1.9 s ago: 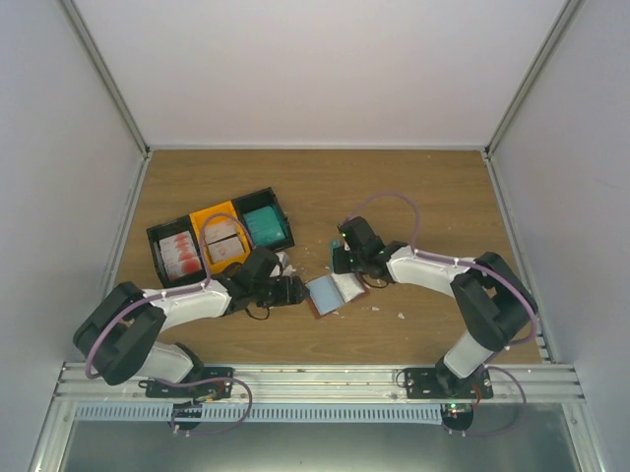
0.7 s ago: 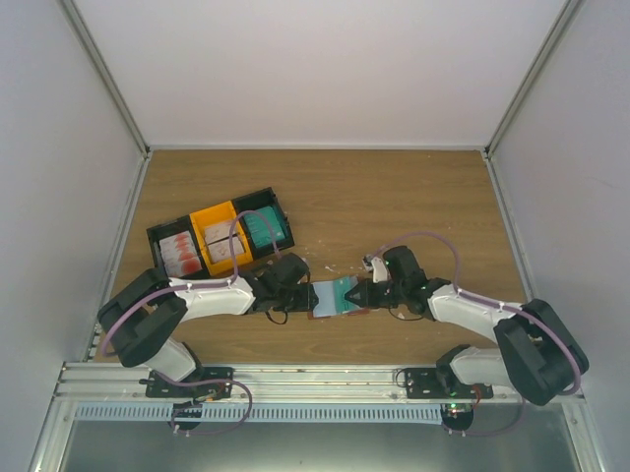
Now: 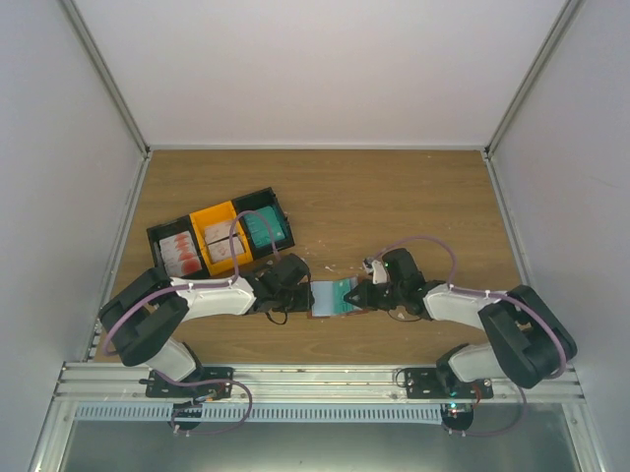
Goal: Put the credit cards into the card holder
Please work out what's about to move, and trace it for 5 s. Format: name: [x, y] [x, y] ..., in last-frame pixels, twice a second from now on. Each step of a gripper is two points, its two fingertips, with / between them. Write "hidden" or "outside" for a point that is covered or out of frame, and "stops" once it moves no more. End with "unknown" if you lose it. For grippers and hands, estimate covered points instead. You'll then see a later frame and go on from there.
robot's left gripper: [305, 301]/[314, 301] [306, 301]/[313, 301] [309, 301]/[314, 300] [312, 303]/[317, 303] [313, 303]/[318, 303] [312, 301]/[319, 301] [317, 298]/[326, 298] [320, 301]/[330, 301] [324, 303]/[333, 303] [331, 300]/[339, 301] [334, 293]/[335, 292]
robot's right gripper: [345, 298]/[346, 298] [342, 299]/[343, 299] [336, 299]/[340, 300] [329, 298]/[342, 298] [330, 296]/[346, 295] [343, 294]/[351, 293] [347, 299]/[351, 298] [349, 298]/[350, 298] [349, 298]/[350, 298] [348, 297]/[349, 297] [348, 284]/[359, 284]

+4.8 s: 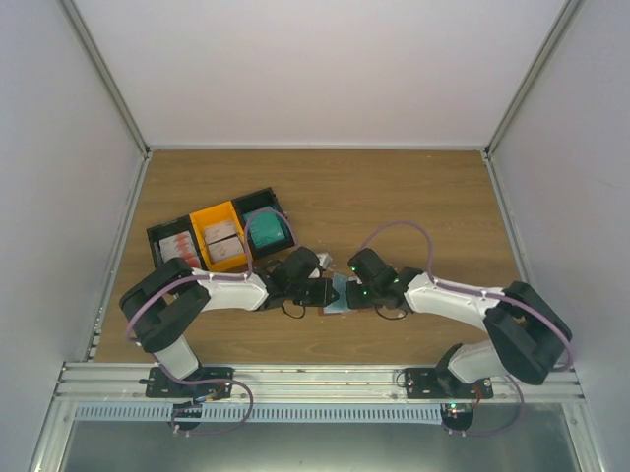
teal credit card: [339, 292] [332, 287] [336, 286] [351, 284] stops
robot's left gripper: [336, 296]/[337, 296] [327, 289]/[328, 289] [333, 294]/[345, 293] [344, 288]/[361, 290] [315, 236]/[342, 248] [255, 221]/[291, 233] [261, 201]/[287, 209] [262, 210]/[274, 214] [272, 228]/[285, 231] [288, 223]/[301, 226] [277, 213]/[289, 217]
robot's right gripper: [347, 295]/[354, 294] [354, 274]/[366, 274] [357, 272]/[368, 273] [364, 265]/[377, 266] [353, 268]/[367, 267] [333, 271]/[347, 269] [313, 260]/[327, 257] [299, 249]/[310, 246] [294, 248]/[305, 246] [296, 244]/[306, 243] [295, 236]/[306, 234]

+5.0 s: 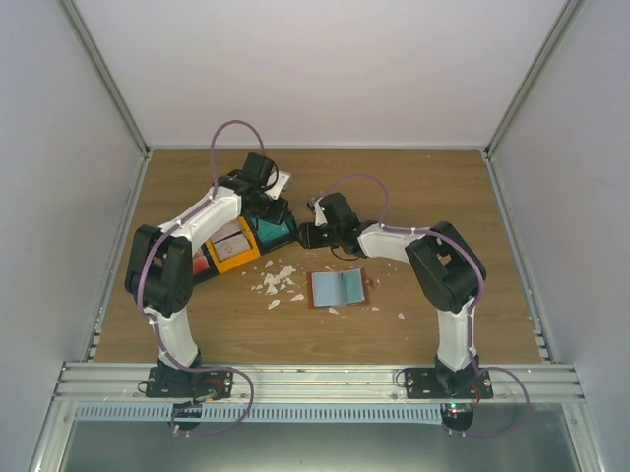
teal credit card: [270, 225] [272, 225] [273, 225] [274, 225] [274, 225] [275, 225] [275, 225] [276, 226] [277, 225] [276, 208] [300, 188]
robot's left gripper: [277, 212]/[288, 216] [272, 221]/[284, 226] [273, 219]/[287, 225] [272, 218]/[289, 228] [278, 221]/[290, 229] [279, 221]/[291, 227] [282, 222]/[292, 227] [283, 234]/[290, 237] [283, 228]/[284, 229] [279, 203]/[279, 204] [295, 181]/[295, 181]
robot's right gripper: [294, 235]/[306, 234] [293, 229]/[305, 227] [297, 230]/[308, 229] [296, 241]/[307, 240] [293, 241]/[305, 239] [294, 242]/[306, 240] [295, 242]/[306, 240] [299, 242]/[310, 240] [300, 242]/[312, 240] [306, 216]/[318, 215] [322, 206]/[331, 200]

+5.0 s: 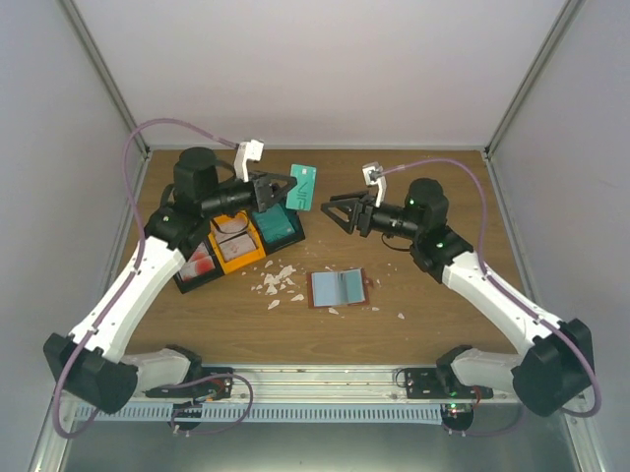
teal credit card: [301, 187] [315, 199] [321, 206] [319, 224] [325, 271] [331, 277] [330, 281] [330, 283] [331, 285] [334, 286] [338, 287]
robot's left gripper: [295, 181]/[296, 181] [310, 193]/[310, 192] [313, 205]/[314, 204] [307, 224]/[308, 224] [324, 270]/[324, 270] [326, 276]/[327, 276] [323, 280]/[324, 280] [326, 282]/[326, 281] [327, 284]/[328, 284] [330, 285]/[331, 285] [335, 289]/[335, 289]
robot's right gripper: [322, 207]/[331, 200] [322, 214]/[322, 213] [326, 219]/[325, 219] [332, 231]/[339, 230] [355, 284]/[375, 282] [361, 300]/[379, 297] [361, 294]/[377, 293] stops

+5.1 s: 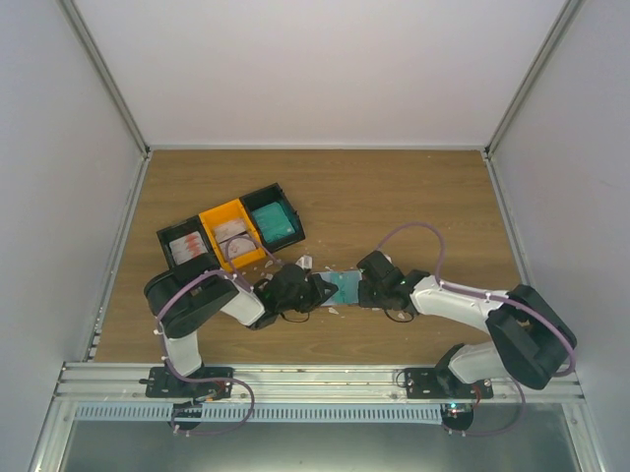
teal credit card: [339, 287] [341, 286] [344, 286] [348, 284] [351, 284] [350, 284] stops
robot's left gripper: [336, 288]/[336, 288] [338, 287]/[338, 286] [339, 285]/[340, 285] [347, 284]/[347, 284] [348, 287]/[353, 285] [338, 285]/[355, 281] [330, 286]/[350, 283] [333, 277]/[343, 276] [334, 279]/[343, 279] [339, 278]/[347, 279] [312, 242]/[334, 245]
robot's right gripper: [362, 294]/[373, 295] [357, 298]/[372, 298] [356, 298]/[371, 298] [355, 297]/[370, 298] [356, 298]/[370, 298] [361, 286]/[379, 288] [356, 289]/[370, 291] [355, 294]/[366, 296] [352, 293]/[363, 294] [352, 293]/[363, 294] [357, 275]/[372, 277]

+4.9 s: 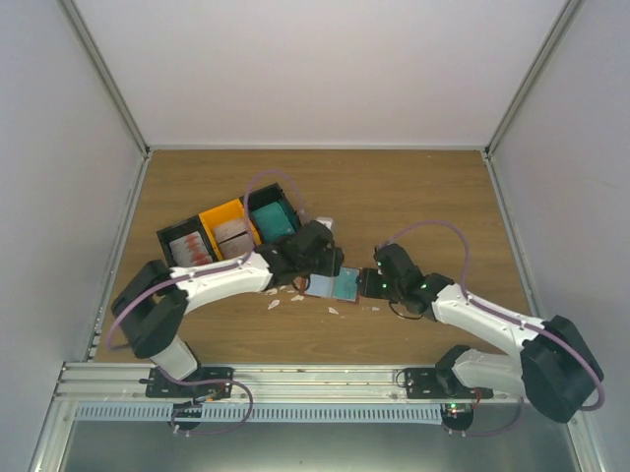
black and orange three-bin card tray: [231, 238] [231, 238] [231, 238] [238, 236] [248, 232] [251, 231] stops
robot's left gripper: [321, 253]/[343, 256] [240, 220]/[260, 216] [227, 237]/[237, 236] [248, 238]/[260, 237] [258, 224]/[272, 227] [253, 230]/[267, 236] [259, 232]/[268, 236] [260, 235]/[267, 238] [263, 236]/[269, 238] [268, 246]/[275, 249] [266, 249]/[279, 254]
robot's right gripper: [358, 279]/[372, 281] [349, 271]/[364, 271] [315, 268]/[328, 265] [307, 271]/[321, 268] stops

